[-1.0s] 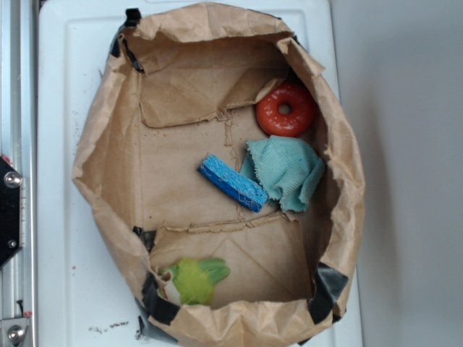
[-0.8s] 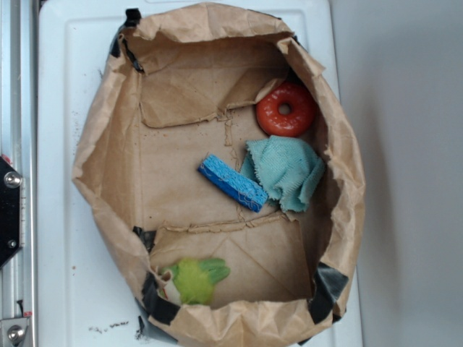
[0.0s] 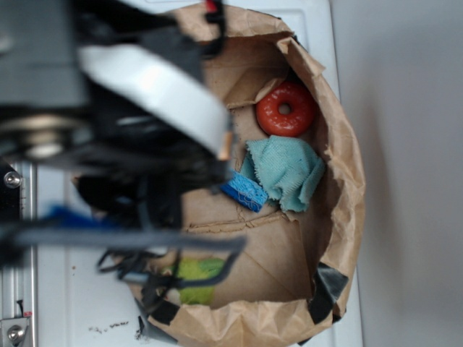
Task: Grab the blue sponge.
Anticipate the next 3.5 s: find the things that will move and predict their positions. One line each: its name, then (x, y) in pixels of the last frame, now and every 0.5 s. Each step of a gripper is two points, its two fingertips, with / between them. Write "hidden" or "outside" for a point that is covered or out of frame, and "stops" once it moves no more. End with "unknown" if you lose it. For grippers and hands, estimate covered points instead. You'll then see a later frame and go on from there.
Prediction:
blue sponge: (233, 183) (233, 183) (233, 183) (233, 183) (234, 183) (238, 184) (241, 179) (243, 164)
red toy donut: (286, 109) (286, 109) (286, 109) (286, 109) (288, 111) (293, 116) (293, 116) hidden
black robot gripper: (152, 249)/(174, 137) (190, 224)/(224, 132) (195, 218)/(235, 136) (202, 213)/(245, 138) (216, 210)/(249, 144) (227, 203)/(249, 161) (231, 191)/(246, 166) (230, 179)/(247, 149)

